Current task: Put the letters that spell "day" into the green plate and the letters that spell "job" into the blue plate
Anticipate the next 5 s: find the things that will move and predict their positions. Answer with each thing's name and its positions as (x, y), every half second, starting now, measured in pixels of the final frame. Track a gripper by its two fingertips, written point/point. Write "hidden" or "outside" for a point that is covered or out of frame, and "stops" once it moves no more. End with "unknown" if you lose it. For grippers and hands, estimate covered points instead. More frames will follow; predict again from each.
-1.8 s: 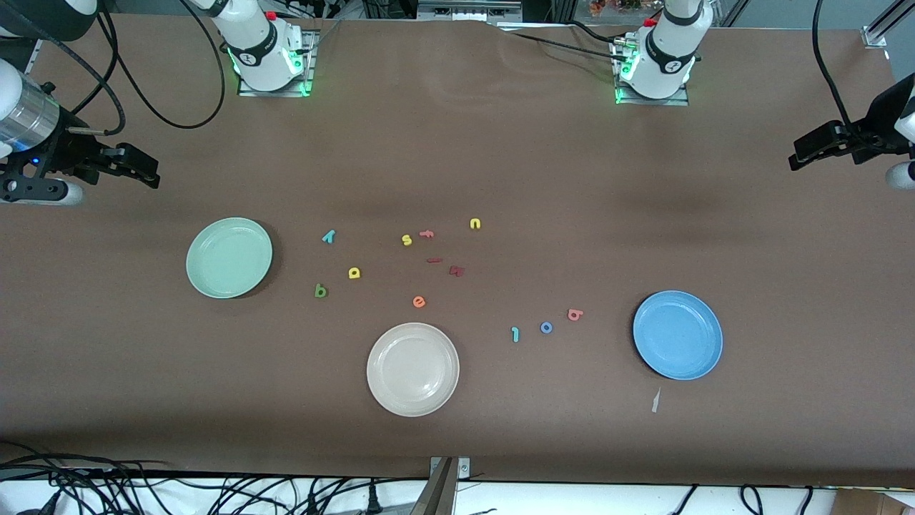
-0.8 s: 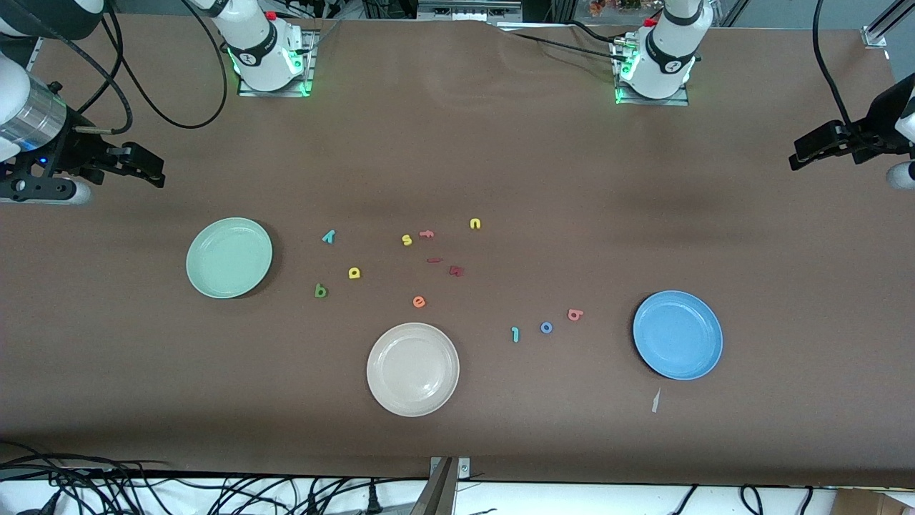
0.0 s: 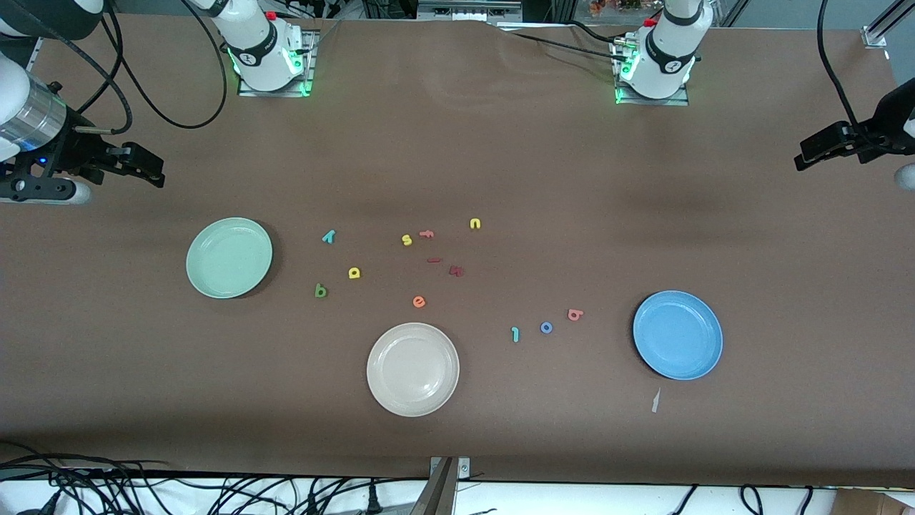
robot's left gripper: (798, 164)/(856, 158) (798, 165)/(856, 158) (798, 165)/(856, 158) (797, 165)/(856, 158) (797, 165)/(856, 159) (797, 165)/(855, 159) (796, 165)/(854, 159) (796, 165)/(854, 159) (775, 172)/(833, 167) (760, 174)/(818, 172) (737, 211)/(793, 211)

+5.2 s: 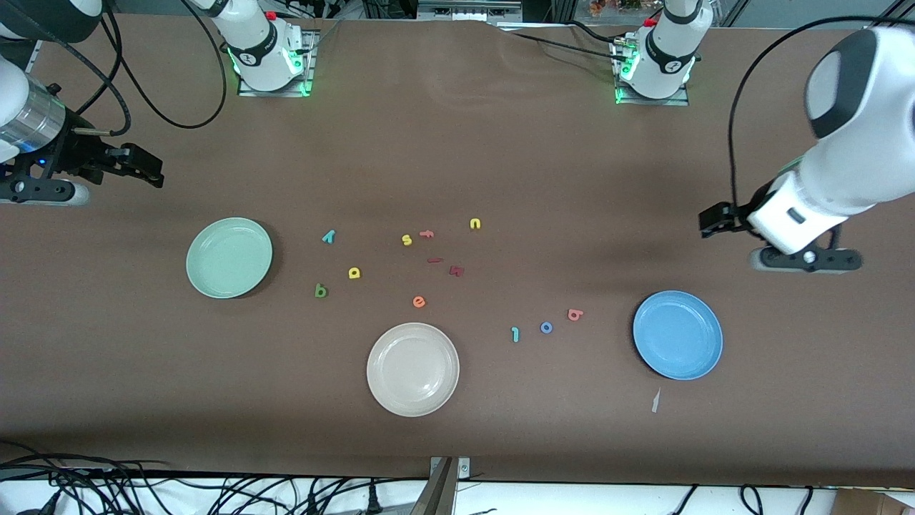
pink letter b: (575, 313) (575, 313) (575, 313) (575, 313) (575, 313) hidden hidden hidden hidden hidden (665, 332)
robot's left gripper: (703, 233)/(756, 235) (644, 265)/(692, 271) (596, 287)/(640, 294) (609, 295)/(653, 300) (576, 303)/(616, 309) (560, 305)/(598, 311) (558, 307)/(595, 313) (564, 313)/(586, 317) (568, 314)/(583, 317) (602, 323)/(618, 324) (662, 331)/(679, 335)
robot's right gripper: (104, 180)/(159, 183) (104, 180)/(159, 183) (104, 180)/(159, 183) (104, 180)/(159, 183) (127, 198)/(180, 199) (173, 223)/(222, 222) (236, 250)/(281, 245) (307, 268)/(348, 267) (327, 275)/(364, 276) (336, 273)/(370, 275) (343, 273)/(366, 274)

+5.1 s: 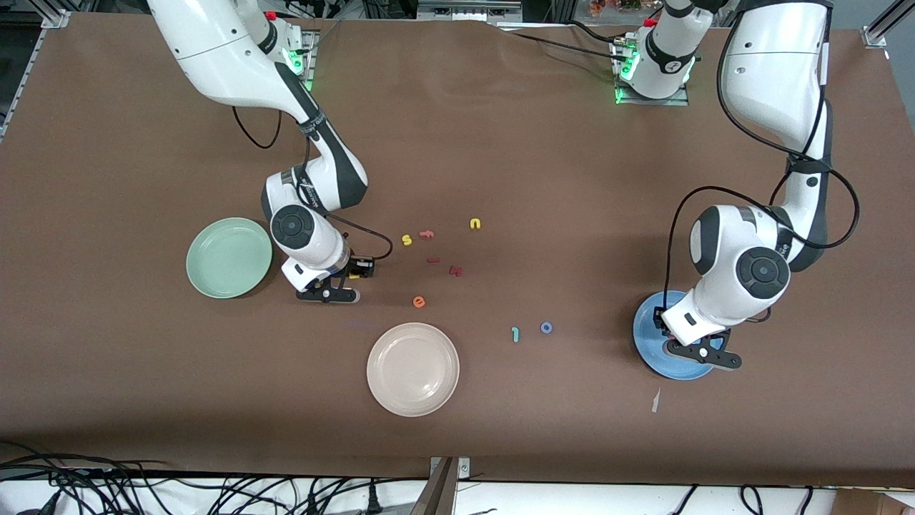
blue letter o: (546, 328) (546, 328) (546, 328) (546, 328) hidden hidden hidden hidden (673, 320) stops
yellow letter a: (355, 272) (352, 272) (336, 273) hidden hidden (240, 266) hidden hidden hidden hidden hidden
robot's left gripper: (665, 331)/(681, 335) (649, 326)/(688, 336) (567, 311)/(603, 317) (538, 321)/(571, 325) (532, 319)/(563, 323) (538, 325)/(558, 328) (543, 327)/(554, 328) (568, 331)/(579, 332) (666, 321)/(679, 323) (654, 316)/(688, 324) (576, 309)/(613, 315)
robot's right gripper: (344, 273)/(364, 274) (349, 274)/(359, 275) (324, 273)/(336, 273) (260, 273)/(272, 273) (232, 261)/(243, 260) (222, 259)/(251, 254) (251, 262)/(289, 260) (286, 283)/(324, 283) (294, 292)/(330, 294) (306, 291)/(333, 293) (314, 293)/(326, 294)

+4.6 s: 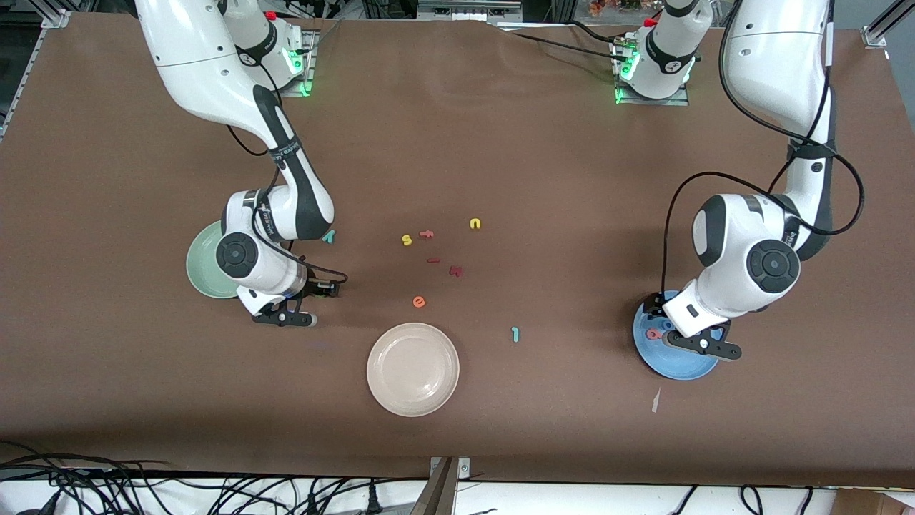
teal letter j: (515, 335) (515, 335) (515, 335) (515, 335) hidden hidden hidden hidden (676, 335) stops
green letter d: (320, 290) (320, 290) (320, 290) hidden hidden (249, 257) (249, 257) hidden (249, 257) stops
robot's left gripper: (649, 315)/(686, 324) (567, 309)/(603, 314) (532, 333)/(565, 331) (507, 335)/(538, 332) (506, 334)/(533, 332) (514, 335)/(520, 334) (539, 341)/(544, 340) (644, 343)/(648, 343) (672, 327)/(692, 330) (692, 301)/(733, 307) (736, 254)/(781, 260)
robot's right gripper: (308, 291)/(332, 293) (315, 293)/(325, 294) (312, 292)/(323, 293) (268, 275)/(279, 276) (238, 259)/(249, 259) (230, 256)/(253, 255) (249, 247)/(286, 249) (287, 236)/(322, 246) (311, 228)/(342, 241) (313, 226)/(339, 238) (321, 232)/(333, 237)

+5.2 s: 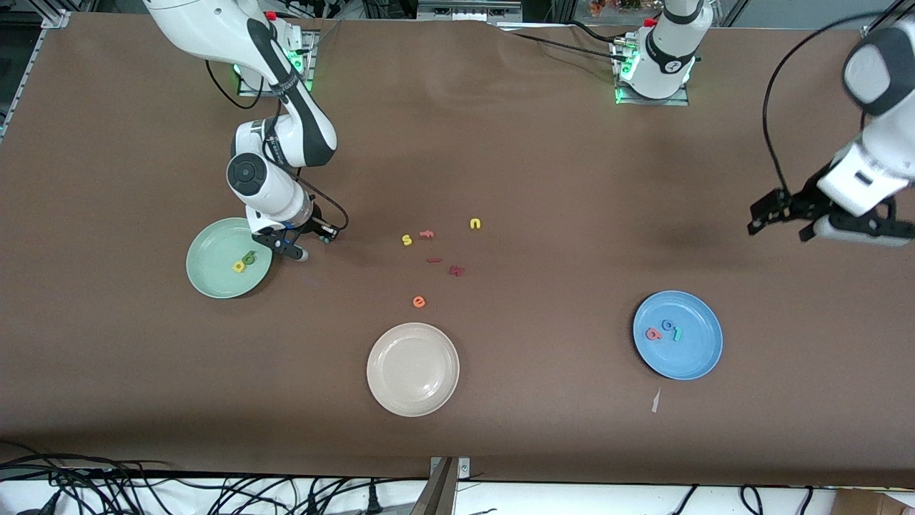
teal letter y: (329, 236) (309, 242) (290, 248) hidden hidden hidden (219, 252) stops
robot's left gripper: (751, 231)/(798, 237) (752, 146)/(809, 144) (792, 128)/(853, 120) (788, 141)/(847, 135) stops
robot's right gripper: (322, 233)/(332, 237) (326, 236)/(330, 238) (306, 239)/(311, 241) (240, 250)/(245, 250) (217, 250)/(247, 249) (217, 243)/(261, 239) (225, 236)/(273, 228) (159, 217)/(212, 210) (116, 172)/(173, 166) (91, 168)/(147, 166) (93, 174)/(148, 172)

